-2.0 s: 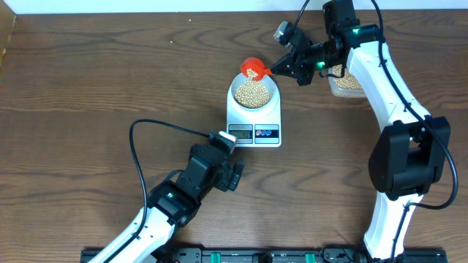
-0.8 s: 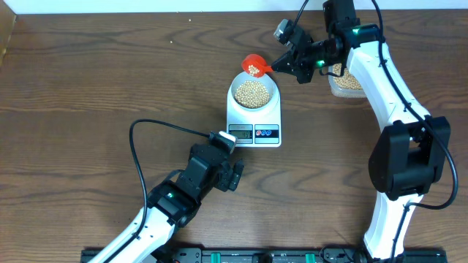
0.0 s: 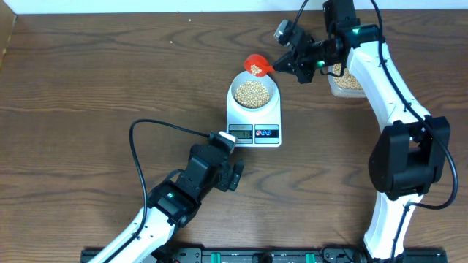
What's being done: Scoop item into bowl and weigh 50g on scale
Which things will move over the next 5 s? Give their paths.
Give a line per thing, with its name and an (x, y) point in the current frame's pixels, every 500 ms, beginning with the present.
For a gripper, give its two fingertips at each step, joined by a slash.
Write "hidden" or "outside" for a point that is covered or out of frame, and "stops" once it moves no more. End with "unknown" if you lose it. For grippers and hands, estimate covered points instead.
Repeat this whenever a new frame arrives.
red measuring scoop: (262, 66) (258, 69) (257, 69) (254, 70) (257, 65) (286, 41) (343, 29) (362, 44) (368, 61) (369, 70) hidden
robot's right gripper: (275, 67)/(275, 67) (271, 69)/(271, 69) (270, 69)/(270, 69) (268, 70)/(268, 70) (266, 68)/(266, 68) (304, 40)/(304, 40) (365, 30)/(365, 30) (374, 48)/(374, 48) (378, 64)/(378, 64) (366, 68)/(366, 68) (366, 59)/(366, 59)

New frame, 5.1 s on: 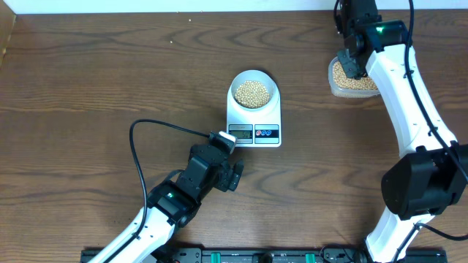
red measuring scoop: hidden hidden (355, 72) (358, 72) (357, 75) (356, 78) (356, 80) (357, 83) stops
robot's right gripper: (367, 60)/(367, 60) (357, 64)/(357, 64) (356, 64)/(356, 64) (362, 63)/(362, 63) (360, 64)/(360, 64) (355, 66)/(360, 72) (350, 64)/(365, 81) (352, 66)/(372, 84) (357, 71)/(379, 87) (342, 59)/(361, 70) (336, 55)/(353, 65)

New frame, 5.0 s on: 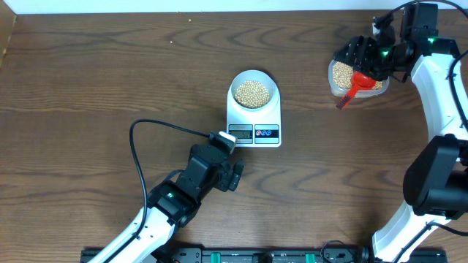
robot's right gripper: (336, 55)/(353, 65) (325, 49)/(343, 58) (306, 49)/(326, 55) (297, 51)/(319, 56) (295, 52)/(318, 55) (295, 52)/(318, 55) (295, 52)/(318, 55) (295, 52)/(318, 55) (293, 52)/(321, 55) stops

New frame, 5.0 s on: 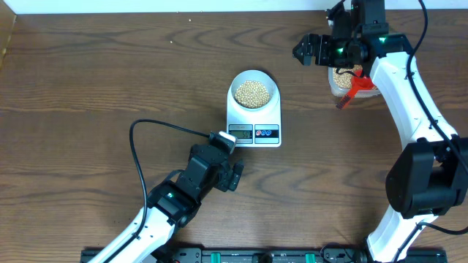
robot's right gripper: (295, 51)/(324, 55) (302, 52)/(333, 56) (303, 54)/(335, 58) (303, 58)/(335, 62) (301, 53)/(333, 51) (303, 46)/(335, 39) (310, 33)/(347, 21) (317, 54)/(356, 39) (327, 84)/(370, 66) (329, 116)/(372, 98) (329, 136)/(372, 120)

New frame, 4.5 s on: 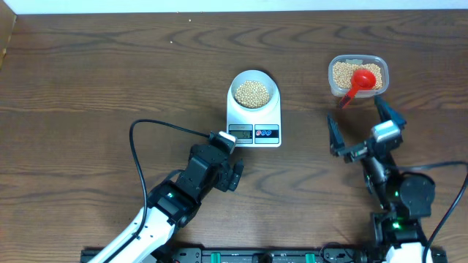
robot's right gripper: (329, 116)/(372, 98) (329, 136)/(372, 120) (329, 143)/(372, 126) (330, 148)/(372, 132) (329, 152)/(370, 136) (326, 156)/(364, 141) (328, 155)/(367, 142) (337, 151)/(377, 142) stops

